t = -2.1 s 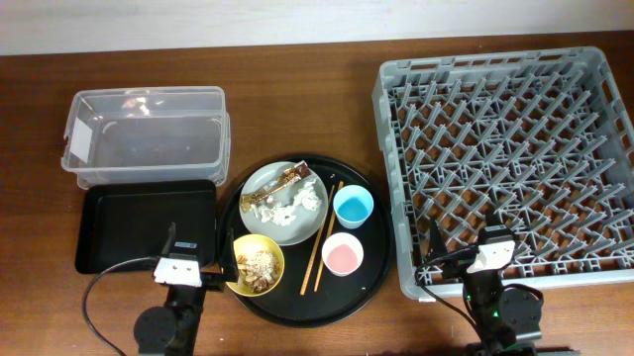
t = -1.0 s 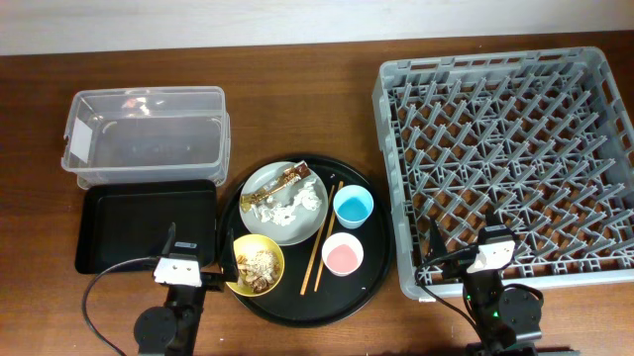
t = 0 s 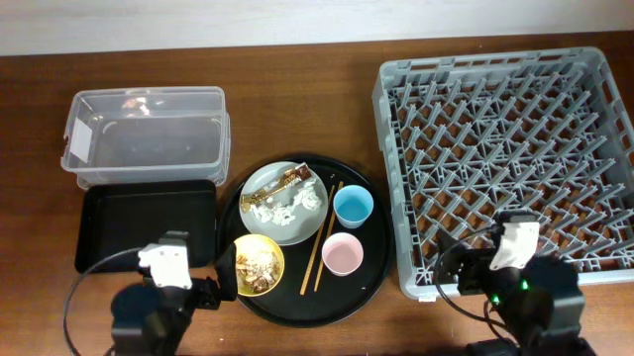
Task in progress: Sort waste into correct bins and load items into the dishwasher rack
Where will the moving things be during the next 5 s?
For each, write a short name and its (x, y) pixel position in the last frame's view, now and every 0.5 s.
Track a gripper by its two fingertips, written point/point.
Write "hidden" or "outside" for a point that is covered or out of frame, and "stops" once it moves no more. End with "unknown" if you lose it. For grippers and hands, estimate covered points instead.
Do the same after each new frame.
brown and gold wrapper: (275, 186) (275, 186) (275, 186) (276, 184) (258, 148) hidden hidden (203, 131) stops
long crumpled white tissue: (274, 213) (274, 213) (274, 213) (274, 214) (276, 214) (276, 214) (276, 214) (276, 214) (247, 185) (200, 144) (193, 151)
robot's left gripper: (182, 244)/(233, 247) (196, 221)/(245, 220) (260, 174)/(295, 190) (272, 189)/(279, 192) (261, 156)/(261, 156) (183, 122)/(201, 124) (242, 167)/(264, 174) (273, 217)/(286, 222) (234, 158)/(238, 159) (184, 131)/(213, 133) (289, 185)/(311, 195)
robot's right gripper: (438, 233)/(489, 231) (431, 242)/(481, 243) stops

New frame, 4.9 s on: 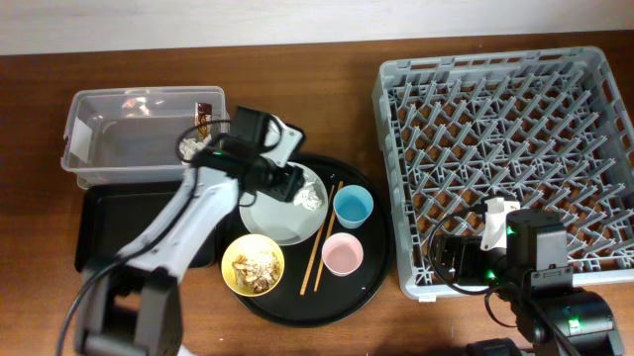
round crumpled white tissue: (308, 196) (308, 196) hidden hidden (142, 136) stops
yellow bowl: (253, 265) (253, 265) (253, 265) (253, 265) (253, 265) (252, 263) (248, 255) (201, 216) (198, 208) (168, 198) (160, 212)
food scraps: (257, 270) (257, 270) (257, 270) (257, 270) (257, 270) (256, 268) (251, 261) (204, 222) (188, 214) (168, 236) (163, 237)
robot's left gripper: (280, 173)/(303, 183) (304, 201)/(305, 202) (185, 126)/(198, 127) (238, 204)/(267, 205) (276, 262)/(298, 264) (278, 259)/(287, 260) (278, 259)/(279, 259) (236, 213)/(236, 213) (206, 199)/(206, 199) (158, 185)/(158, 185) (151, 190)/(151, 190)

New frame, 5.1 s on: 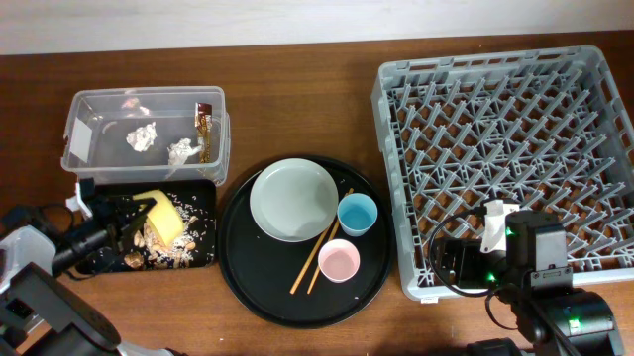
yellow bowl: (160, 217) (222, 204) (284, 191) (305, 184) stops
pink cup: (339, 260) (339, 260) (339, 260) (339, 260) (339, 260) (338, 231) (338, 194) (355, 194) (358, 194) (366, 190) (428, 185)
robot's left gripper: (156, 200)/(156, 200) (181, 182)/(181, 182) (306, 193)/(306, 193) (298, 204)/(318, 214) (315, 256)/(333, 269) (315, 264)/(315, 264) (323, 181)/(323, 181) (351, 195)/(351, 195) (351, 196)/(351, 196) (321, 191)/(328, 191) (214, 209)/(228, 206)
robot's right gripper: (431, 245)/(481, 246) (431, 245)/(481, 246) (431, 245)/(481, 246) (431, 245)/(481, 246) (431, 246)/(481, 247) (431, 246)/(481, 247) (372, 219)/(399, 206) (361, 215)/(364, 196) (362, 210)/(362, 195) (362, 205)/(371, 198) (432, 195)/(458, 194)

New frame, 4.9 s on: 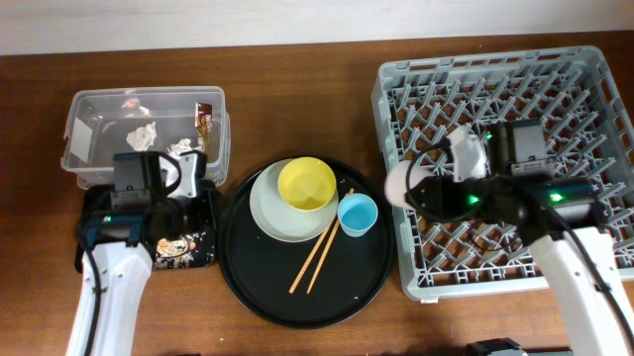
pink cup: (408, 185) (509, 185) (499, 197) stops
blue cup: (357, 215) (357, 215) (357, 215) (357, 215) (354, 217) (347, 223) (345, 195) (343, 194) (338, 192) (411, 167) (479, 138)
robot's left gripper: (223, 207)/(236, 205) (211, 210)/(225, 207) (210, 211)/(224, 208) (224, 201)/(245, 200) (331, 200)/(351, 207) (334, 224)/(334, 224) (331, 180)/(331, 180) (335, 194)/(335, 194) (333, 191)/(336, 193) (233, 210)/(249, 208) (211, 211)/(228, 208)
robot's right gripper: (409, 198)/(432, 196) (502, 188)/(529, 196) (477, 188)/(519, 204) (473, 187)/(516, 201) (439, 195)/(483, 198) (438, 196)/(486, 199) (394, 193)/(425, 186) (343, 211)/(353, 196) (344, 210)/(352, 197) (435, 169)/(462, 164) (473, 144)/(499, 147)

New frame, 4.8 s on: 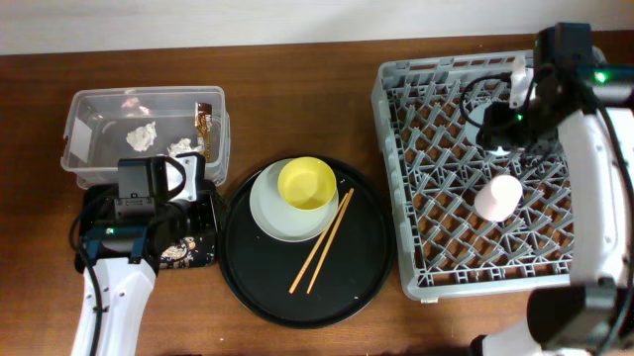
yellow bowl: (307, 183) (307, 183) (307, 183) (307, 183) (345, 133) hidden hidden (472, 99) (450, 113) (450, 113) hidden
blue cup: (487, 127) (467, 155) (466, 155) (466, 154) (466, 154) (466, 154) (466, 154) (466, 154) (466, 154) (466, 154) hidden
grey plate: (293, 200) (293, 200) (293, 200) (293, 200) (295, 199) (295, 199) (295, 199) (295, 199) (295, 199) (314, 180) (360, 135)
robot's left gripper: (211, 209)/(228, 207) (210, 211)/(228, 208) (181, 234)/(210, 227) (180, 234)/(210, 226) (179, 234)/(210, 226) (179, 230)/(210, 222) (179, 228)/(210, 220) (179, 228)/(210, 220) (170, 245)/(204, 235) stops
robot's right gripper: (482, 141)/(509, 143) (458, 151)/(507, 155) (369, 149)/(415, 137) (322, 190)/(347, 184) (339, 182)/(340, 182) (498, 61)/(498, 61) (509, 91)/(509, 91) (462, 124)/(480, 121) (351, 159)/(395, 153) (313, 203)/(340, 197) (333, 209)/(333, 209)

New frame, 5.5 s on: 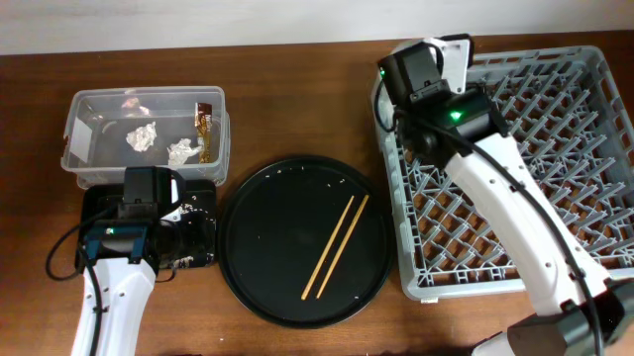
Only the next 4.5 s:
grey plate: (406, 89) hidden (417, 132) stops
wooden chopstick: (342, 247) (342, 247) (342, 247) (338, 247) (336, 247) (340, 249) (343, 251) (347, 253) (384, 241) hidden
robot's right gripper: (465, 96)/(465, 96) (426, 132)/(443, 129) (344, 203)/(395, 199) (339, 254)/(376, 255) (346, 250)/(370, 253) (342, 243)/(370, 245) (334, 237)/(363, 239) (349, 244)/(359, 245) (354, 220)/(355, 220) (410, 199)/(425, 196)

